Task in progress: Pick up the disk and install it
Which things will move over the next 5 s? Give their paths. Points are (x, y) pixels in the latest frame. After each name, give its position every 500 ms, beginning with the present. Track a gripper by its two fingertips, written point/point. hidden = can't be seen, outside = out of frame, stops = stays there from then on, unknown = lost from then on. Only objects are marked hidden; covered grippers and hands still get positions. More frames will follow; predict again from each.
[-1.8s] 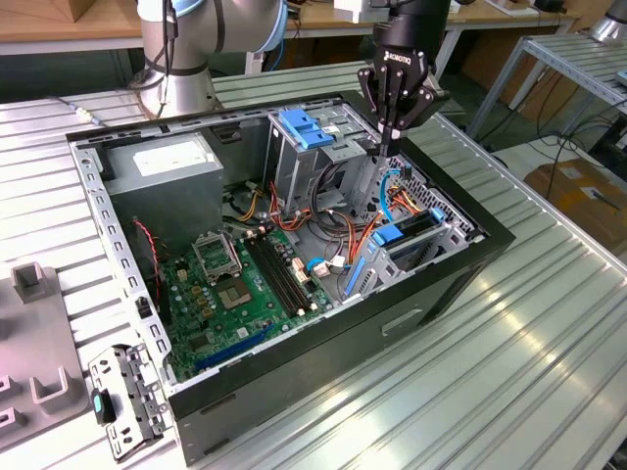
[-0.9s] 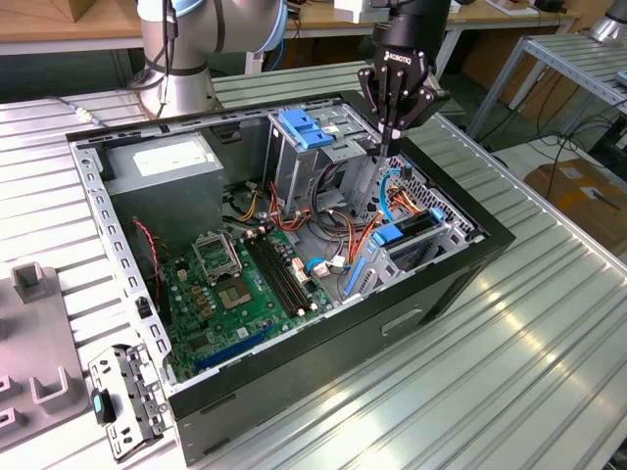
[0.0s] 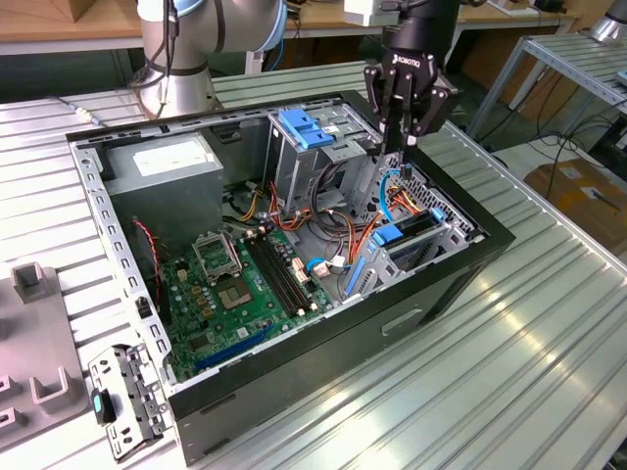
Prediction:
gripper: (393, 153)/(405, 159) (395, 153)/(416, 163) (395, 162)/(416, 172) (398, 166)/(411, 173) (400, 169)/(409, 174) (400, 170)/(408, 174) (403, 172)/(406, 173) (403, 172)/(407, 174) (408, 179)/(412, 181) (411, 185)/(415, 187) (415, 189)/(418, 191)

